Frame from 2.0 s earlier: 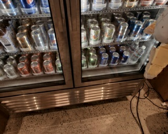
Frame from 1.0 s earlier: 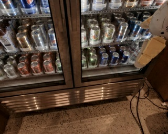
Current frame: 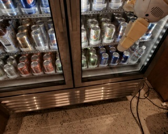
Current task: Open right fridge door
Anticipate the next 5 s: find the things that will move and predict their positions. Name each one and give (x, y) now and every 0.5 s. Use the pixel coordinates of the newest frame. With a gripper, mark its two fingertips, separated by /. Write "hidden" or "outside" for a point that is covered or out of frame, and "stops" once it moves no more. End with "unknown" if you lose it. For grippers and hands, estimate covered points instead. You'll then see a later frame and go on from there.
robot gripper with yellow fingers: (120, 49)/(124, 8) (114, 45)/(118, 4) (107, 41)/(111, 0) (92, 34)/(96, 0) (82, 29)/(87, 0) (78, 26)/(83, 0) (74, 27)/(79, 0) (71, 28)/(76, 0) (70, 28)/(75, 0) (69, 29)/(74, 0) (69, 30)/(73, 0)

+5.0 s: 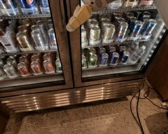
robot gripper with yellow fingers: (69, 30)/(73, 0) (69, 29)/(72, 0) (68, 28)/(71, 2) (67, 28)/(70, 1) (64, 29)/(69, 2) (62, 28)/(68, 5) (62, 23)/(67, 8) (62, 18)/(65, 11) (64, 16)/(66, 12) (65, 15)/(67, 11) (68, 14)/(70, 10)

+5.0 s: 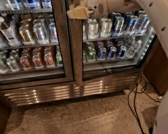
steel-framed glass fridge door: (114, 36) (105, 36) (97, 37) (91, 37) (91, 37) (91, 37) (91, 37) (91, 37) stops
robot gripper with yellow fingers: (68, 14)/(70, 10) (68, 15)/(70, 11) (69, 16)/(71, 12) (69, 16)/(71, 13) (69, 16)/(71, 13) (66, 16)/(68, 12) (62, 14)/(64, 10) (56, 14)/(58, 10) (46, 15)/(48, 11) (39, 19)/(40, 14) (38, 24)/(40, 19)

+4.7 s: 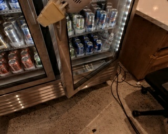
steel-framed glass fridge door: (92, 38) (92, 38) (93, 38) (93, 38) (93, 39) (94, 39) (94, 39) (94, 39) (95, 40) (96, 40) (96, 41)
robot gripper with yellow fingers: (38, 21)/(40, 17) (38, 25)/(40, 20) (32, 24)/(33, 19) (22, 21)/(24, 17) (11, 16)/(14, 12) (4, 14)/(6, 9) (5, 24)/(6, 17) (3, 24)/(3, 17) (1, 23)/(1, 17) (0, 22)/(0, 16) (2, 30)/(0, 23)

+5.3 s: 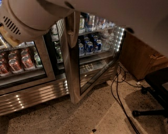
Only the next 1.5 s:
steel-framed glass fridge door: (97, 42) (99, 43) (102, 46) (107, 48)

